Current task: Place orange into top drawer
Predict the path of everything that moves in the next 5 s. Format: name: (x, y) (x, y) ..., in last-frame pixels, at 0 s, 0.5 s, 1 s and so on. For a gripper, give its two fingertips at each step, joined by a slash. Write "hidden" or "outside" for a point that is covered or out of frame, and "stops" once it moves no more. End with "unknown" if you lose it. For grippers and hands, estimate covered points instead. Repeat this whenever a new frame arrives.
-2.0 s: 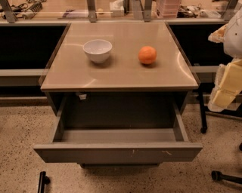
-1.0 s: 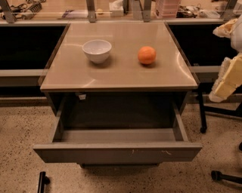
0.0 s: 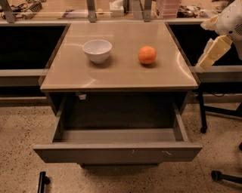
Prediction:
orange: (147, 55) (147, 55) (147, 55) (147, 55) (147, 55) (147, 55) (147, 55) (147, 55) (147, 55) (147, 55) (156, 51)
robot gripper with yellow fingers: (198, 70)/(201, 25) (194, 71)/(201, 29) (184, 66)/(191, 30) (174, 63)/(182, 31) (169, 63)/(177, 33) (157, 65)/(165, 38) (147, 67)/(153, 43) (143, 65)/(149, 45) (140, 64)/(145, 48) (139, 63)/(145, 48) (147, 60)/(154, 44)

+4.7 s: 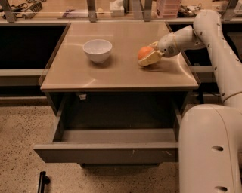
orange: (147, 55) (160, 49) (173, 43) (178, 49) (177, 55) (176, 78) (172, 90) (169, 98) (153, 112) (137, 126) (130, 133)
robot gripper with yellow fingers: (139, 63)/(145, 49) (151, 58)/(158, 42) (163, 53)/(172, 35) (166, 58)/(176, 41) (165, 64)/(175, 46) (163, 86)/(174, 69) (159, 97)/(170, 83) (156, 104)/(167, 91) (142, 119)/(151, 106) (127, 134)/(135, 121) (120, 141)/(128, 128)

